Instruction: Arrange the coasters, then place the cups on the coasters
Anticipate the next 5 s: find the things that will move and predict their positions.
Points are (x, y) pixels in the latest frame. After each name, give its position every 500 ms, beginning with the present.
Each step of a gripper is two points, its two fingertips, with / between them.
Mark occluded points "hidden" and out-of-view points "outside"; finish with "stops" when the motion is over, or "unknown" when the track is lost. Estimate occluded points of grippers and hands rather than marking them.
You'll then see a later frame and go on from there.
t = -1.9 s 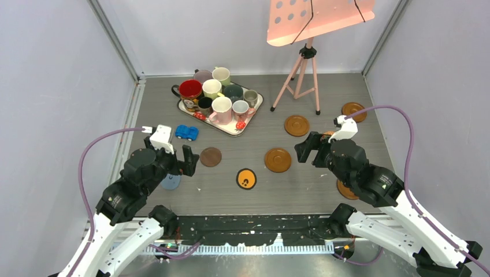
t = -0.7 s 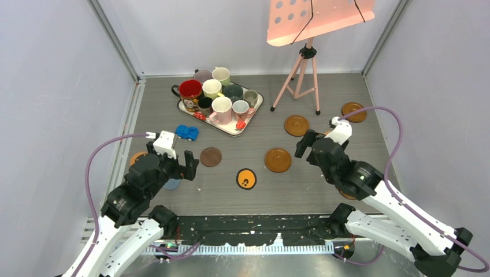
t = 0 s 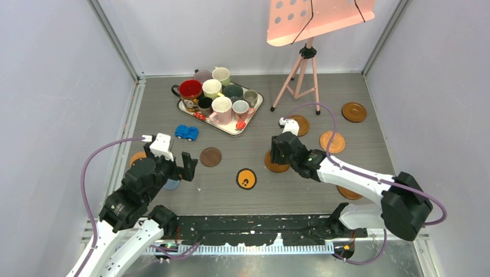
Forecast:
brown wooden rimmed coaster: (278, 160) (277, 161) (275, 164) (274, 172) (275, 185) (279, 190) (283, 191) (289, 191) stops
robot's left gripper: (172, 153)/(196, 159) (173, 153)/(197, 159) (172, 153)/(196, 158) (173, 153)/(197, 158) (172, 153)/(197, 158) (173, 153)/(197, 159) (174, 153)/(198, 159) (174, 153)/(198, 159) (172, 153)/(197, 159) (161, 152)/(187, 155) (159, 152)/(185, 154)
robot's right gripper: (272, 153)/(281, 153) (271, 157)/(277, 156) (266, 161)/(271, 160) (268, 171)/(272, 171) (268, 187)/(272, 187) (275, 191)/(279, 192) (282, 192)/(286, 192) (288, 187)/(294, 188) (255, 169)/(266, 167) (242, 166)/(254, 163) (239, 169)/(251, 166)

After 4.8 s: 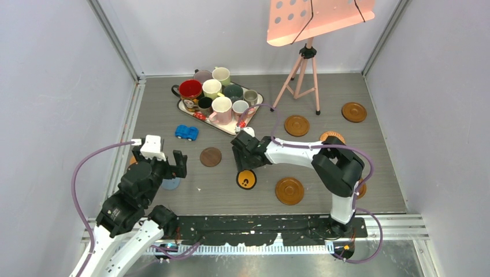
orange coaster with black rim: (246, 179) (248, 182) (260, 193) stops
brown wooden rimmed coaster: (351, 186) (351, 186) hidden hidden (351, 186) (351, 186) (351, 186) (350, 186) (349, 184) (342, 184) (330, 182)
robot's right gripper: (240, 169)/(252, 165) (240, 173)/(251, 169) (251, 184)/(262, 180) (252, 178)/(264, 174) (284, 153)/(288, 154) (328, 160)/(329, 160) (349, 177)/(350, 178) (351, 183)/(352, 183) (347, 183)/(348, 183) (341, 181)/(341, 182) (326, 180)/(327, 180)

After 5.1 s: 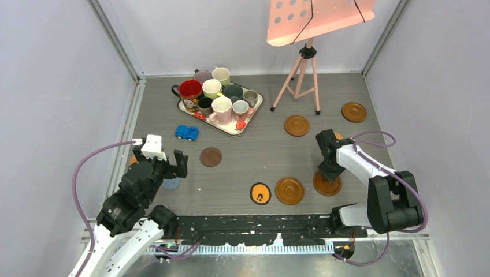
robot's right gripper: (326, 180)/(327, 180) (318, 182)/(318, 183) (310, 159)/(311, 159) (299, 165)/(300, 165) (307, 170)/(307, 171) (311, 171)/(311, 171) (315, 169)/(316, 169) (318, 177)/(318, 177) (324, 184)/(324, 184) (325, 190)/(325, 190) (326, 192)/(326, 193)

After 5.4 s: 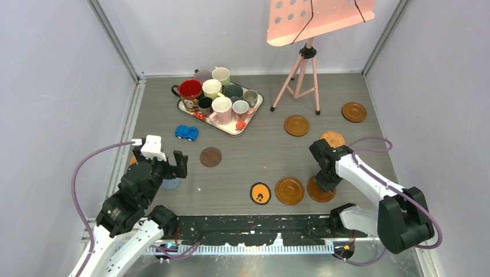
dark brown flat coaster: (211, 157) (211, 157) (211, 157) (211, 157) (211, 157) (211, 158) (216, 166) (226, 183) stops
robot's left gripper: (161, 152)/(186, 155) (161, 152)/(187, 155) (179, 155)/(201, 158) (190, 154)/(205, 153) (196, 153)/(206, 151) (199, 156)/(206, 155) (206, 168)/(212, 167) (214, 182)/(221, 182) (217, 189)/(223, 190) (217, 191)/(225, 192) (213, 171)/(223, 172)
robot's right gripper: (324, 190)/(324, 190) (294, 150)/(301, 154) (275, 143)/(291, 147) (291, 148)/(309, 151) (294, 153)/(312, 155) (296, 155)/(314, 157) stops

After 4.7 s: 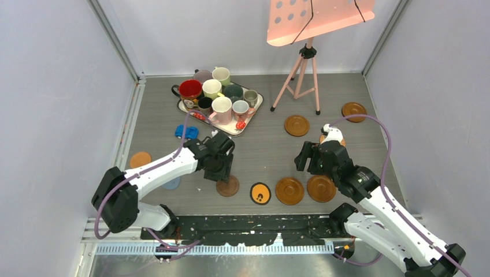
robot's left gripper: (217, 179)/(227, 181) (213, 167)/(223, 168) (218, 173)/(229, 174) (222, 177)/(232, 178) (225, 182)/(236, 183) (224, 185)/(234, 186) (202, 159)/(219, 160) (159, 170)/(181, 160) (160, 183)/(178, 169) (169, 181)/(184, 167) (182, 177)/(195, 163)
robot's right gripper: (296, 160)/(314, 162) (293, 158)/(310, 160) (291, 160)/(308, 162) (292, 161)/(309, 163) (292, 161)/(309, 163) (292, 161)/(309, 163) (287, 162)/(304, 164) (286, 160)/(302, 163) (289, 159)/(305, 161) stops

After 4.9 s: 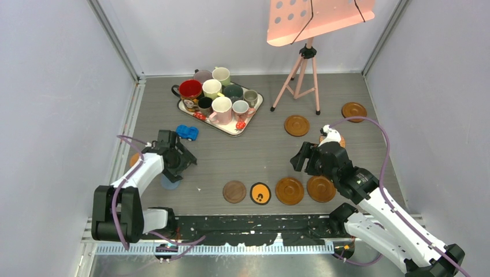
blue round coaster: (170, 180) (170, 180) (170, 180) (170, 180) (170, 180) (170, 180) (171, 180) (177, 178) (183, 176) (186, 174) (188, 172)
robot's left gripper: (181, 177)/(194, 163) (158, 178)/(171, 162) (161, 183)/(174, 167) (171, 174)/(180, 161) (161, 178)/(173, 163) (159, 184)/(171, 168) (159, 187)/(173, 171) (163, 186)/(178, 171) (177, 184)/(192, 172) (184, 179)/(199, 168) (181, 172)/(196, 161)
robot's right gripper: (292, 160)/(308, 163) (293, 160)/(310, 162) (297, 160)/(314, 161) (298, 156)/(317, 157) (298, 155)/(317, 155) (298, 154)/(317, 155) (298, 155)/(317, 155) (297, 153)/(316, 153) (298, 153)/(317, 153) (299, 153)/(318, 153) (301, 155)/(319, 156)

